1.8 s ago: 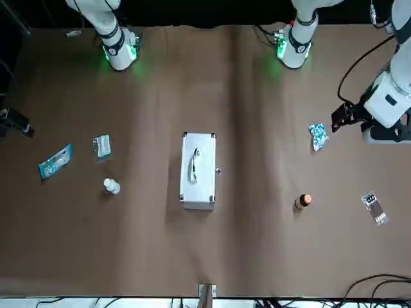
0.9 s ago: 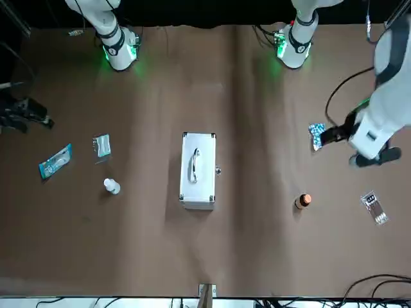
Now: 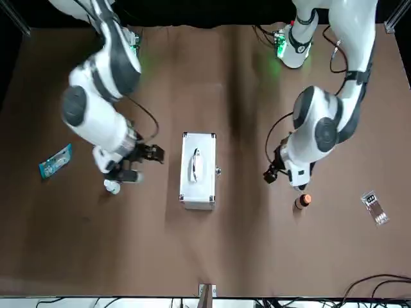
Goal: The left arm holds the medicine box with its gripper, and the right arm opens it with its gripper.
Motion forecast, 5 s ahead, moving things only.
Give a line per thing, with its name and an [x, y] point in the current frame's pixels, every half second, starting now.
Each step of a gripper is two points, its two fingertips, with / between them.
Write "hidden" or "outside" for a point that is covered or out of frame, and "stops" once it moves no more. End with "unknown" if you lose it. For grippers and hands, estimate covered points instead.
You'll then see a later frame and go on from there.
silver medicine box: [198, 171] [198, 171] [198, 171] [198, 171] [198, 171] [198, 171] [198, 171] [198, 171] [195, 169] [192, 168] [189, 167]
left gripper: [162, 162]/[164, 153] [187, 159]/[189, 151] [197, 155]/[200, 148] [196, 157]/[203, 153] [194, 159]/[203, 157] [194, 160]/[202, 158] [195, 160]/[200, 159] [194, 160]/[199, 159] [184, 162]/[187, 159] [174, 163]/[175, 159] [163, 164]/[163, 159]
right gripper: [265, 176]/[269, 183] [246, 189]/[252, 192] [230, 194]/[236, 195] [222, 190]/[228, 192] [219, 187]/[225, 188] stops

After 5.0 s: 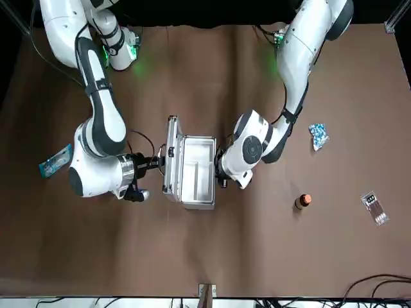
left gripper: [163, 164]/[163, 159] [141, 165]/[141, 160] [118, 165]/[118, 162] [69, 159]/[70, 154] [48, 148]/[49, 143] [44, 136]/[45, 130] [43, 131]/[45, 125] [45, 131]/[47, 125] [46, 132]/[48, 126] [44, 132]/[46, 126] [42, 127]/[44, 122]
right gripper: [219, 185]/[224, 187] [219, 185]/[224, 187] [219, 185]/[224, 187] [221, 187]/[228, 189] [237, 183]/[244, 186] [259, 177]/[265, 182] [284, 165]/[288, 170] [314, 146]/[317, 152] [327, 133]/[329, 139] [328, 129]/[329, 135] [330, 129]/[332, 135]

